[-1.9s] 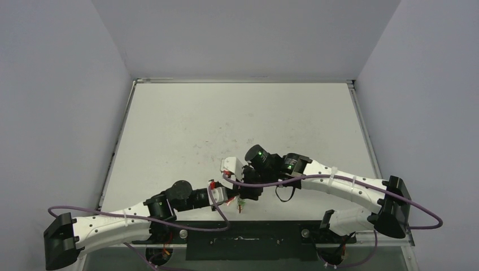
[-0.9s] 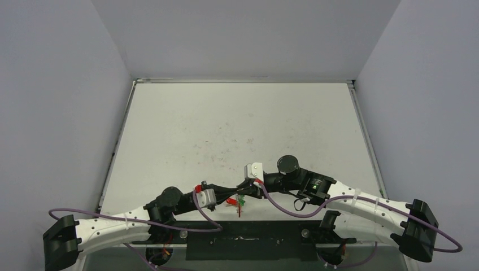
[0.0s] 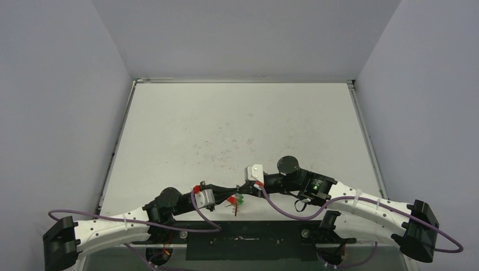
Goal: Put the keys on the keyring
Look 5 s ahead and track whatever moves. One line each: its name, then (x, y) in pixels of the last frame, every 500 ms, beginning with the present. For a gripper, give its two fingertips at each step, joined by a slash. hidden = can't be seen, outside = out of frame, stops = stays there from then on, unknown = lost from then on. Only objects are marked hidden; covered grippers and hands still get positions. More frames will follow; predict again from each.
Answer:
robot's right gripper: (239, 191)/(239, 189) (241, 185)/(241, 183) (243, 190)/(243, 189) (242, 192)/(243, 190) (243, 191)/(244, 179) (246, 193)/(245, 181) (240, 189)/(239, 186) (243, 188)/(243, 186) (245, 191)/(245, 189) stops

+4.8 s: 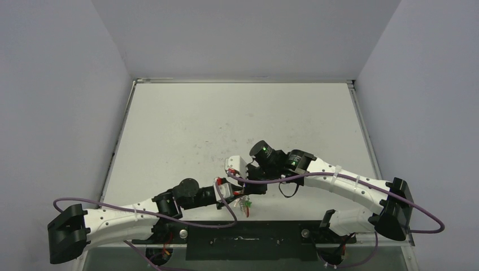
key with green tag: (249, 204) (246, 202) (244, 200) stops
robot's right gripper: (244, 193)/(244, 191) (244, 196)/(243, 186) (249, 195)/(248, 181) (245, 196)/(244, 183) (239, 183)/(241, 174) (239, 187)/(241, 181) (241, 188)/(241, 187) (242, 189)/(243, 187) (245, 193)/(248, 181) (241, 200)/(241, 186) (239, 199)/(239, 189)

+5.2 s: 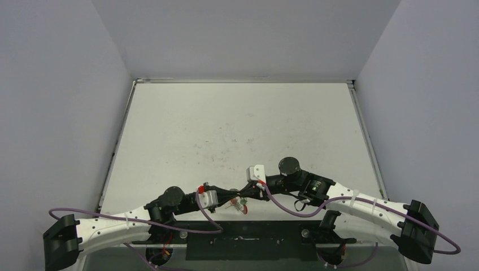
large metal keyring with red grip: (239, 202) (243, 202) (240, 203) (242, 204) (251, 205) (253, 202) (254, 201) (251, 202) (241, 202) stops
key with red tag: (233, 204) (234, 204) (235, 199) (234, 196) (239, 205) (248, 209) (250, 209) (248, 207) (233, 204) (237, 204) hidden
key with green tag: (244, 201) (247, 201) (243, 203) (244, 204) (250, 204) (249, 198) (246, 191) (248, 195) (247, 204) stops
robot's right gripper: (239, 195)/(239, 193) (242, 192)/(242, 190) (242, 190)/(242, 189) (243, 195)/(243, 193) (243, 195)/(243, 193) (245, 187)/(248, 174) (244, 194)/(244, 183) (241, 191)/(241, 189) (242, 191)/(242, 190) (242, 195)/(242, 194) (243, 197)/(243, 195)

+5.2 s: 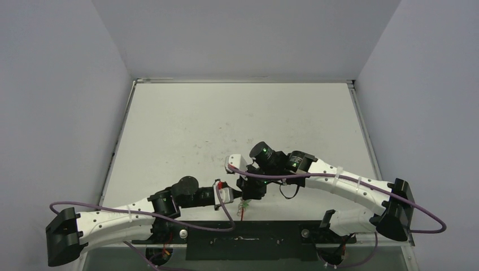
key with red tag: hidden (245, 199) (244, 199) (244, 199) (242, 201) (242, 201) (239, 202) (233, 203) (233, 205) (235, 207) (239, 210)
robot's left gripper: (243, 193)/(243, 195) (239, 193)/(240, 195) (240, 191)/(240, 193) (240, 191)/(240, 193) (239, 191)/(240, 193) (239, 191)/(240, 193) (239, 190)/(239, 192) (236, 186)/(238, 193) (238, 184)/(239, 193) (241, 187)/(242, 194) (241, 190)/(241, 192)
robot's right gripper: (243, 198)/(244, 192) (242, 191)/(244, 179) (242, 193)/(242, 187) (243, 193)/(244, 186) (245, 195)/(247, 184) (241, 195)/(240, 183) (239, 194)/(239, 192) (244, 189)/(244, 187) (242, 193)/(242, 191) (241, 195)/(242, 193) (240, 196)/(241, 189)

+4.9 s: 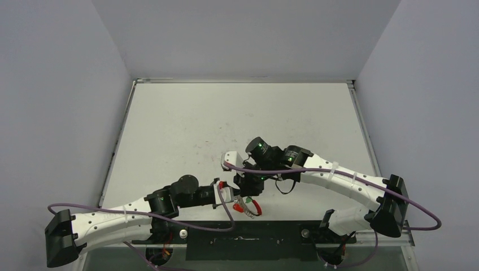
large metal keyring with red grip: (249, 204) (249, 207) (249, 207) (244, 204) stops
robot's right gripper: (241, 195)/(241, 191) (246, 194)/(246, 179) (240, 194)/(240, 188) (241, 190)/(241, 188) (241, 193)/(241, 191) (241, 194)/(241, 192) (241, 194)/(241, 192) (241, 195)/(241, 193) (239, 198)/(240, 188) (244, 194)/(245, 182) (244, 195)/(244, 191)

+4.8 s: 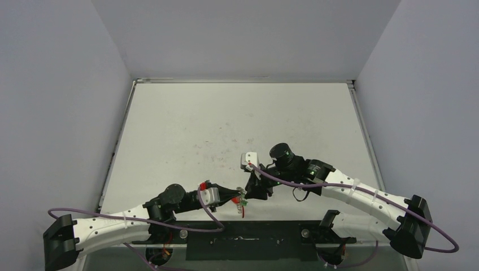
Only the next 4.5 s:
large metal keyring with red grip: (241, 202) (240, 202) (240, 202) (237, 191) (238, 169) (238, 147) stops
key with red tag: (235, 201) (233, 207) (231, 213) (235, 203) (237, 185) (239, 166) stops
key with green tag: (244, 202) (243, 202) (242, 201) (239, 188) (239, 165) (239, 142) stops
robot's left gripper: (240, 191)/(241, 193) (240, 191)/(240, 193) (239, 190)/(239, 192) (237, 177)/(238, 178) (230, 141)/(232, 141) (195, 120)/(213, 123) (157, 151)/(180, 149) (154, 147)/(176, 146) (153, 143)/(175, 142) (152, 143)/(174, 141)
robot's right gripper: (245, 196)/(245, 189) (244, 194)/(244, 192) (244, 194)/(244, 189) (249, 182)/(260, 160) (276, 151)/(297, 143) (302, 145)/(325, 145) (310, 141)/(333, 145) (312, 137)/(334, 142) stops

